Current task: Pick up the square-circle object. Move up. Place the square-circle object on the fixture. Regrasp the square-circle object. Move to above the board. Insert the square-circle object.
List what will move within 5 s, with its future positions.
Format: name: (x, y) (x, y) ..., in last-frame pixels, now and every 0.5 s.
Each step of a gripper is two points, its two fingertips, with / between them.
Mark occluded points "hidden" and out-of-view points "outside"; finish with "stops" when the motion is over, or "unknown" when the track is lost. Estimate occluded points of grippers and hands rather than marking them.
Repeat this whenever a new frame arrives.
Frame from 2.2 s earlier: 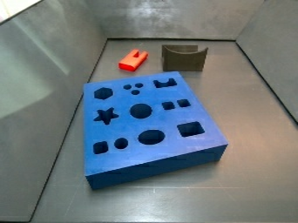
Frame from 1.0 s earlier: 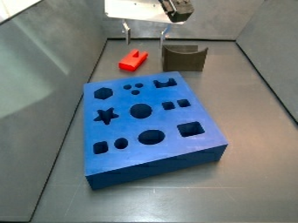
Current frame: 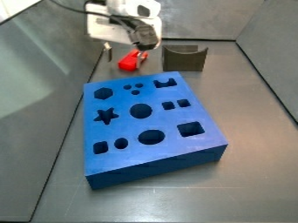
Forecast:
red square-circle peg: (133, 60) (131, 60) (130, 60) (130, 60) (129, 60) (128, 59) (128, 59) (127, 58) (127, 58) (127, 57) (126, 52)
gripper: (138, 67)/(113, 62) (136, 69)/(111, 64) (136, 69)/(113, 62) (134, 65)/(114, 58) (130, 67)/(109, 59) (128, 67)/(108, 59) (129, 67)/(110, 60) (128, 68)/(109, 60) (122, 66)/(114, 62) stops

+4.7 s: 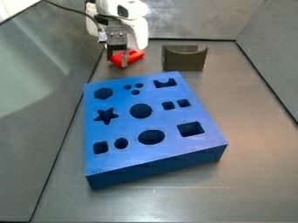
red square-circle peg: (127, 57) (126, 48) (125, 36) (124, 18) (123, 4) (128, 1) (140, 2) (155, 4) (169, 4) (180, 6) (184, 15)
gripper: (123, 65)/(114, 62) (123, 60)/(113, 57) (122, 44)/(112, 41) (120, 26)/(110, 24) (118, 6)/(107, 3) (133, 6)/(119, 6) (149, 7)/(133, 8) (164, 9)/(149, 10) (177, 6)/(163, 8) (191, 6)/(176, 7) (197, 10)/(182, 10)

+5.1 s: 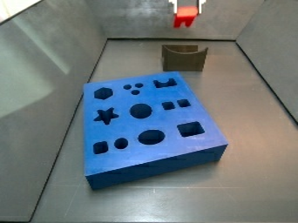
red square-circle peg: (185, 17) (183, 43) (184, 49) (184, 51) stops
gripper: (196, 15)/(181, 15) (193, 41)/(180, 40) (194, 46)/(182, 45) (203, 45)/(174, 43) (209, 21)/(177, 19) (214, 3)/outside (214, 2)/outside (212, 3)/outside (211, 2)/outside outside outside

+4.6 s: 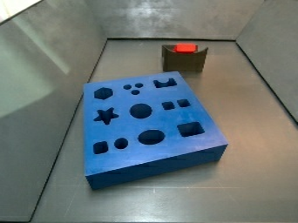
red square-circle peg: (184, 52) (184, 52) (184, 52) (184, 52) (184, 52) (184, 52) (184, 48) (186, 27) (187, 5) hidden hidden
gripper: outside outside outside (199, 23)/(170, 22) (197, 40)/(169, 40) (196, 50)/(170, 50) (189, 49)/(177, 49) (193, 27)/(181, 28) (197, 0)/(183, 0) outside outside

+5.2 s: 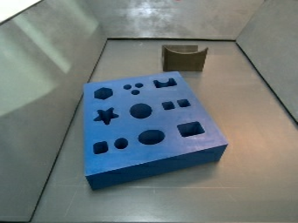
red square-circle peg: hidden (160, 0) (156, 0) (136, 0) (122, 0) (121, 23) (126, 58) (129, 83) (119, 93) (111, 100) (112, 100)
gripper: outside outside outside outside outside (141, 2)/(106, 1) (146, 49)/(117, 51) (143, 75)/(116, 78) (140, 92)/(114, 97) (126, 91)/(98, 97) (128, 88)/(101, 94)

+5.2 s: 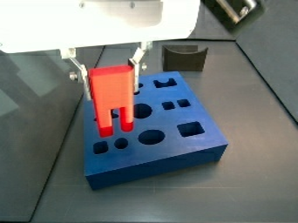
red square-circle peg: (112, 99) (111, 103) (119, 105) (119, 112) (115, 114) (112, 115) (109, 119) (111, 118) (115, 119) (121, 123) (122, 123)
blue board with shaped holes: (147, 127) (147, 127) (147, 127) (147, 127) (147, 127) (147, 127) (147, 127) (148, 126) (151, 124) (156, 122) (156, 118)
gripper: (127, 91)/(101, 95) (126, 95)/(100, 100) (133, 97)/(107, 101) (134, 105)/(109, 109) (125, 106)/(100, 110) (126, 106)/(100, 111) (122, 111)/(97, 115) (123, 112)/(98, 116) (122, 113)/(97, 117) (128, 118)/(104, 124) (136, 115)/(113, 120)

